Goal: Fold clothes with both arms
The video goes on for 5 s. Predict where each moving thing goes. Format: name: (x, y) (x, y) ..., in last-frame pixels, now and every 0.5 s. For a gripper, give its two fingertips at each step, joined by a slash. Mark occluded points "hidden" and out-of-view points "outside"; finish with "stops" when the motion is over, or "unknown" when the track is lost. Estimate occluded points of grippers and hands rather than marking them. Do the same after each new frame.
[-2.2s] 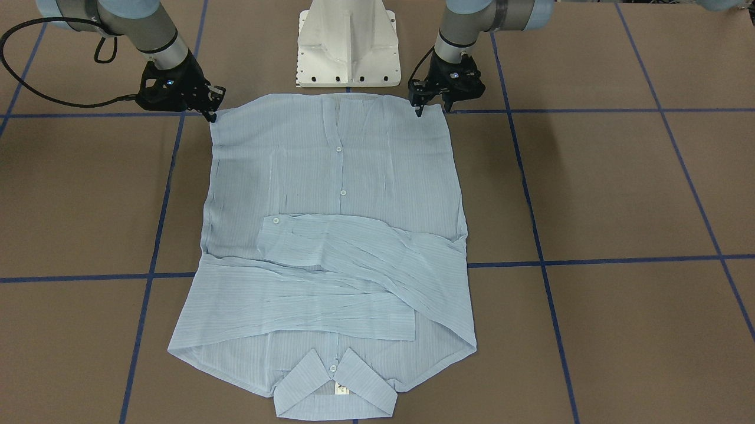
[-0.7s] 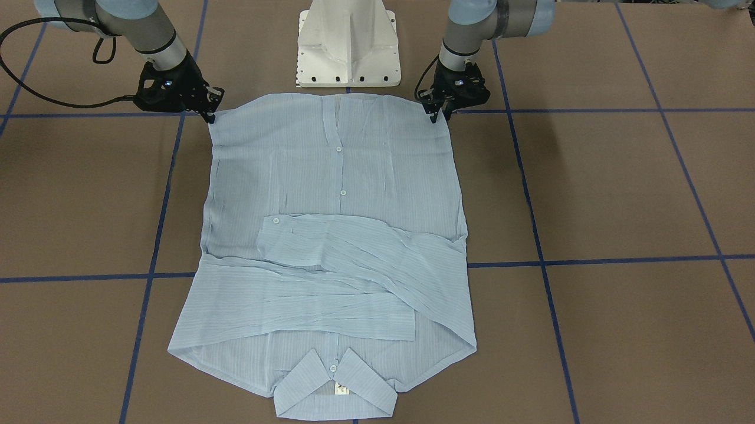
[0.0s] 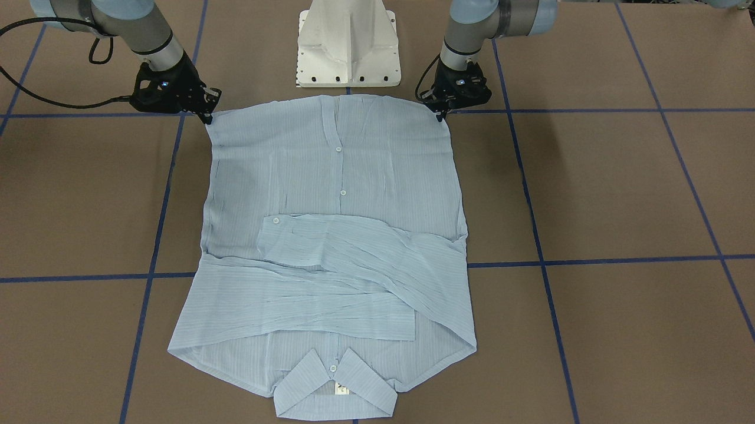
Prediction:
light blue button-up shirt: (332, 254) (331, 258) (330, 261) (330, 262) (330, 265) (330, 272) (329, 279) (328, 291) (327, 300) (327, 305) (328, 310)
robot's left gripper: (439, 121)/(439, 121) (439, 122)/(439, 122) (449, 124)/(448, 124) (451, 127)/(451, 127) (441, 129)/(441, 129) (447, 139)/(447, 139) (460, 152)/(459, 152) (469, 180)/(468, 180) (481, 225)/(481, 225) (478, 270)/(478, 270) (481, 317)/(481, 317)
robot's right gripper: (209, 123)/(209, 123) (205, 124)/(205, 124) (200, 126)/(200, 126) (197, 128)/(197, 128) (194, 131)/(194, 131) (196, 138)/(196, 138) (182, 164)/(182, 164) (178, 196)/(178, 196) (155, 235)/(155, 235) (151, 268)/(151, 268) (154, 296)/(154, 296)

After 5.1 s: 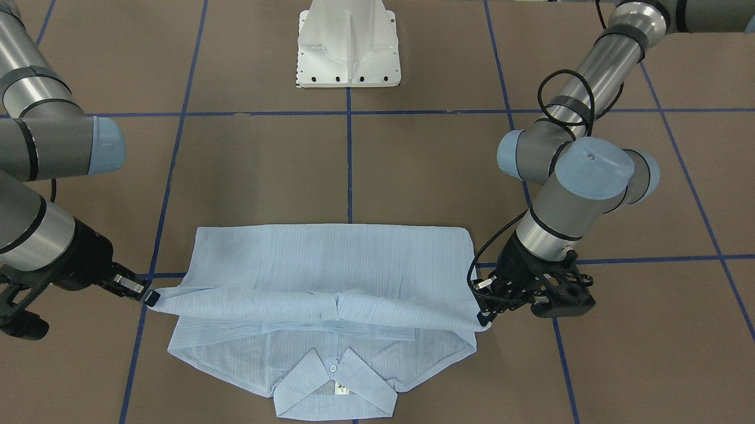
robot's left gripper: (482, 322)/(482, 322) (490, 334)/(490, 334) (486, 336)/(486, 336) (482, 336)/(479, 336) (504, 331)/(467, 333) (507, 326)/(465, 328) stops
robot's right gripper: (154, 301)/(154, 301) (152, 314)/(152, 314) (155, 318)/(155, 318) (162, 318)/(162, 318) (175, 326)/(153, 316) (206, 298)/(165, 285) (218, 253)/(179, 245) (224, 245)/(186, 238) (215, 244)/(194, 240) (205, 238)/(202, 238) (193, 214)/(193, 214)

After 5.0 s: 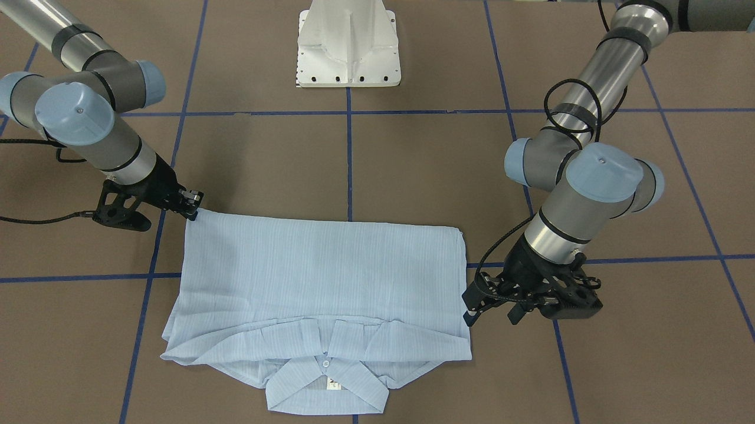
light blue button-up shirt: (320, 305) (291, 272) (265, 223) (255, 185) (257, 168) stops
robot's left gripper: (509, 322)/(467, 322) (508, 321)/(467, 321) (509, 315)/(469, 315) (517, 308)/(477, 308) (519, 302)/(479, 301) (487, 264)/(449, 259) (424, 203)/(392, 200) (397, 186)/(367, 186) (388, 189)/(360, 191) (385, 194)/(360, 196) (378, 197)/(367, 198)
robot's right gripper: (193, 216)/(193, 216) (179, 173)/(179, 173) (185, 108)/(185, 108) (218, 51)/(218, 51) (241, 37)/(234, 39) (261, 49)/(227, 62) (249, 72)/(211, 86) (239, 80)/(201, 95) stops

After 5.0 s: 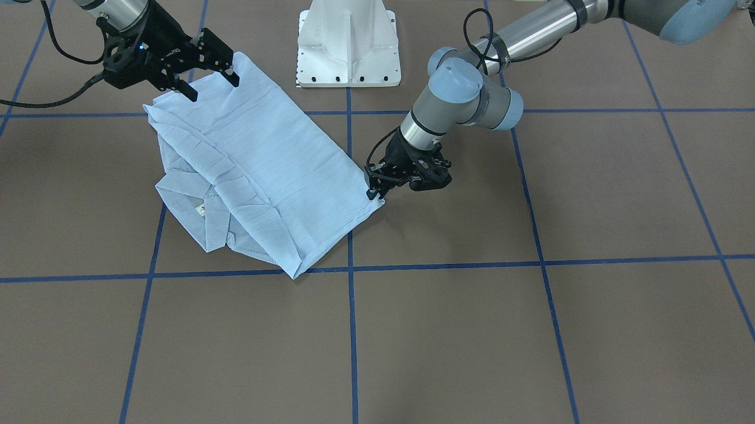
light blue button-up shirt: (257, 168) (274, 181) (290, 194) (305, 217) (319, 238) (320, 246) stops
robot's left gripper: (379, 197)/(366, 198) (374, 200)/(374, 200) (408, 241)/(408, 241) (407, 303)/(407, 303) (404, 340)/(404, 340) (398, 352)/(398, 352) (399, 355)/(399, 355) (435, 346)/(405, 351) (488, 291)/(451, 291) (504, 241)/(468, 238) (500, 226)/(463, 224)
robot's right gripper: (237, 85)/(199, 99) (234, 85)/(196, 99) (228, 88)/(189, 102) (224, 90)/(185, 104) (223, 92)/(184, 106) (222, 97)/(183, 110) (229, 104)/(189, 117) (244, 116)/(204, 129) (274, 126)/(232, 138) (307, 139)/(264, 148) (303, 157)/(265, 165)

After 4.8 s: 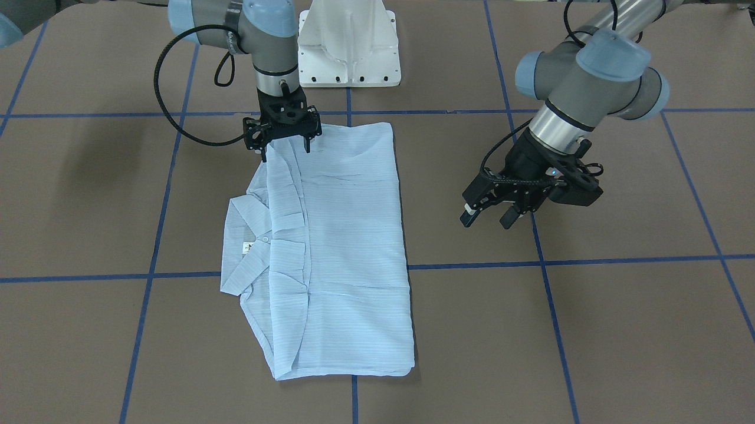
robot's left gripper: (501, 227)/(464, 225) (499, 227)/(462, 225) (496, 226)/(459, 224) (493, 226)/(456, 224) (490, 225)/(453, 223) (489, 225)/(451, 223) (485, 225)/(448, 222) (480, 225)/(443, 223) stops
robot's right gripper: (305, 152)/(266, 161) (302, 159)/(264, 167) (300, 160)/(263, 169) (299, 159)/(262, 168) (295, 159)/(259, 168) (292, 162)/(255, 171) (283, 166)/(246, 175) (264, 169)/(226, 179) (235, 173)/(195, 181) (238, 171)/(195, 181) (270, 190)/(226, 203)

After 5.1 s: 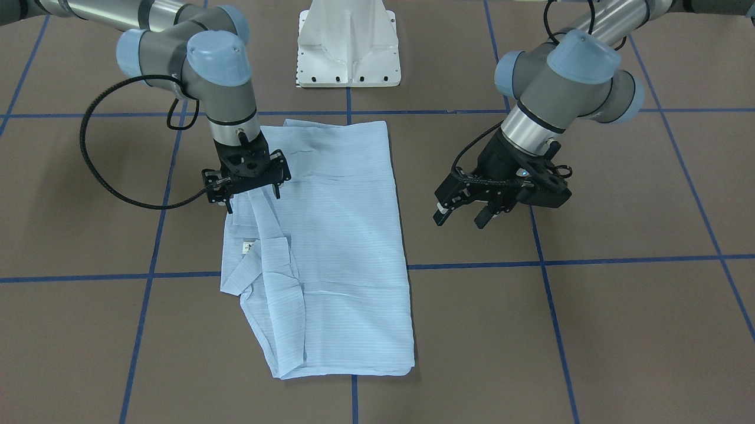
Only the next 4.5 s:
robot's left gripper: (475, 227)/(437, 223) (475, 227)/(436, 223) (472, 226)/(433, 221) (470, 226)/(431, 220) (468, 225)/(429, 219) (467, 225)/(427, 219) (466, 225)/(427, 220) (464, 223)/(424, 217) (420, 184)/(384, 179) (395, 141)/(363, 140)
robot's right gripper: (275, 198)/(231, 211) (283, 216)/(242, 230) (291, 224)/(250, 238) (278, 225)/(238, 239) (269, 228)/(229, 243) (246, 238)/(204, 253) (206, 250)/(160, 267) (225, 248)/(178, 267) (225, 204)/(179, 222) (219, 172)/(174, 186)

